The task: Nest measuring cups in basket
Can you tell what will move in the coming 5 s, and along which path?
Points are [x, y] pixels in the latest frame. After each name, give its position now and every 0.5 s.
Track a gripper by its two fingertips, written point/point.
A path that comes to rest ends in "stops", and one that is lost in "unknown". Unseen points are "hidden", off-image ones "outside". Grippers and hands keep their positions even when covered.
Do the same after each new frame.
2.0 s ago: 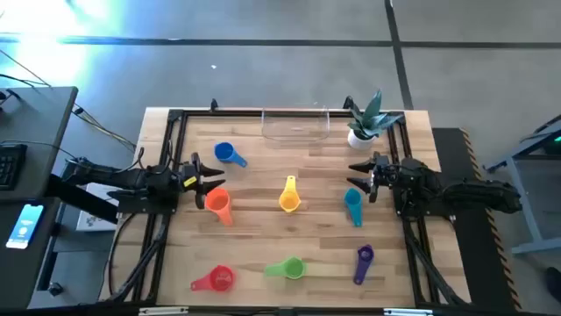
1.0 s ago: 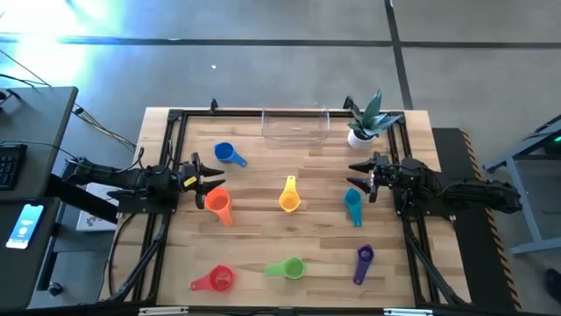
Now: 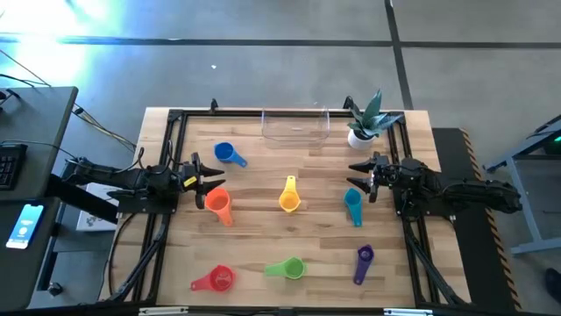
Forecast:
robot's left gripper: [225, 173]/[226, 180] [225, 173]/[226, 180] [225, 173]/[226, 180] [224, 171]/[225, 177] [224, 169]/[225, 174] [223, 167]/[224, 172] [222, 165]/[224, 169] stops
robot's right gripper: [346, 178]/[348, 167] [346, 178]/[348, 167] [346, 178]/[348, 167] [346, 178]/[348, 167] [346, 178]/[348, 168] [352, 161]/[352, 153] [376, 145]/[372, 136] [379, 147]/[374, 137] [382, 141]/[378, 129] [339, 156]/[338, 146] [310, 177]/[315, 170]

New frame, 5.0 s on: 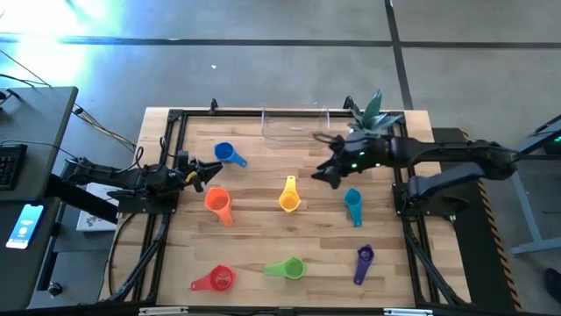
yellow measuring cup: [289, 196] [289, 196] [289, 196] [289, 196] [290, 196] [291, 196] [297, 188] [303, 180] [306, 178] [310, 177] [311, 176]
robot's right gripper: [310, 177]/[315, 170] [300, 189]/[308, 184] [291, 194]/[300, 189] [293, 199]/[301, 193] [295, 198]/[300, 194] [297, 196]/[298, 196] [307, 186]/[307, 186] [311, 175]/[311, 175] [312, 176]/[313, 175] [314, 178]/[316, 173] [312, 177]/[315, 170]

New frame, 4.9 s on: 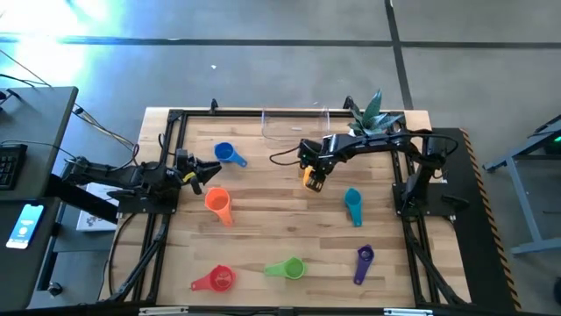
orange measuring cup: [219, 205] [219, 205] [219, 205] [219, 205] [219, 205] [219, 205] [219, 205] [225, 202] [241, 201] [255, 202] [267, 203]
robot's left gripper: [220, 163]/[222, 167] [212, 164]/[214, 168] [209, 178]/[212, 181] [209, 185]/[214, 187] [208, 189]/[214, 192] [207, 192]/[213, 194] [206, 192]/[212, 194] [213, 193]/[214, 193] [233, 190]/[233, 190] [253, 184]/[253, 184] [259, 190]/[259, 190]
robot's right gripper: [314, 178]/[317, 171] [306, 170]/[309, 163] [299, 160]/[302, 152] [297, 151]/[300, 144] [296, 152]/[299, 145] [296, 152]/[299, 145] [296, 152]/[299, 145] [296, 152]/[299, 145] [296, 152]/[299, 145] [296, 149]/[300, 141] [301, 143]/[306, 136]

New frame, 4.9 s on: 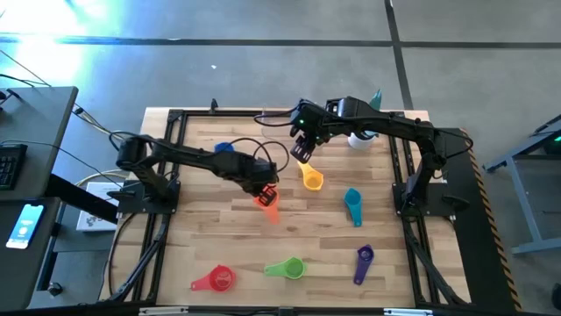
robot's left gripper: [259, 189]/[259, 189] [261, 192]/[261, 193] [260, 192]/[261, 193] [259, 190]/[262, 193] [258, 189]/[262, 193] [256, 186]/[260, 190] [230, 186]/[234, 191] [217, 212]/[219, 218] [210, 239]/[212, 246] [214, 257]/[216, 263] [214, 262]/[216, 268]
robot's right gripper: [300, 144]/[305, 137] [301, 143]/[306, 136] [301, 143]/[306, 136] [301, 143]/[306, 136] [301, 144]/[305, 137] [298, 155]/[302, 147] [290, 179]/[294, 171] [282, 186]/[288, 180] [282, 183]/[289, 178] [283, 186]/[289, 181] [283, 189]/[290, 183]

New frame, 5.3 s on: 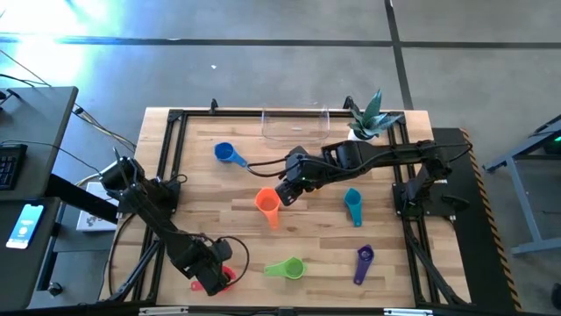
red measuring cup: [216, 279] [215, 279] [215, 277] [224, 264] [238, 245] [245, 233] [248, 234] stops
robot's left gripper: [213, 263]/[215, 270] [213, 262]/[216, 269] [218, 263]/[218, 264] [226, 254]/[226, 254] [238, 232]/[238, 232] [243, 221]/[243, 222] [246, 223]/[247, 223] [245, 225]/[248, 227] [244, 221]/[249, 225] [234, 206]/[236, 212] [216, 197]/[216, 203]
robot's right gripper: [283, 189]/[290, 183] [283, 189]/[290, 183] [283, 189]/[290, 183] [284, 189]/[291, 184] [287, 184]/[293, 178] [295, 181]/[300, 174] [299, 181]/[304, 174] [299, 182]/[304, 174] [299, 185]/[304, 178] [295, 200]/[303, 196] [275, 222]/[283, 220]

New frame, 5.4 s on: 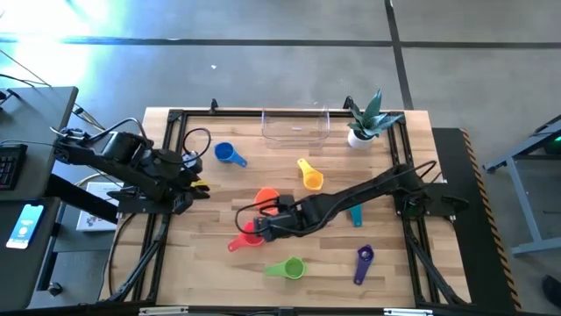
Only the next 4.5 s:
red measuring cup: [250, 236] [250, 236] [249, 236] [248, 235] [246, 239] [251, 231] [259, 220] [265, 211] [268, 205] [267, 205]
robot's right gripper: [267, 229]/[276, 229] [260, 237]/[268, 237] [258, 238]/[267, 239] [260, 236]/[267, 236] [259, 234]/[260, 234] [253, 236]/[253, 236] [267, 202]/[267, 202] [271, 188]/[271, 188] stops

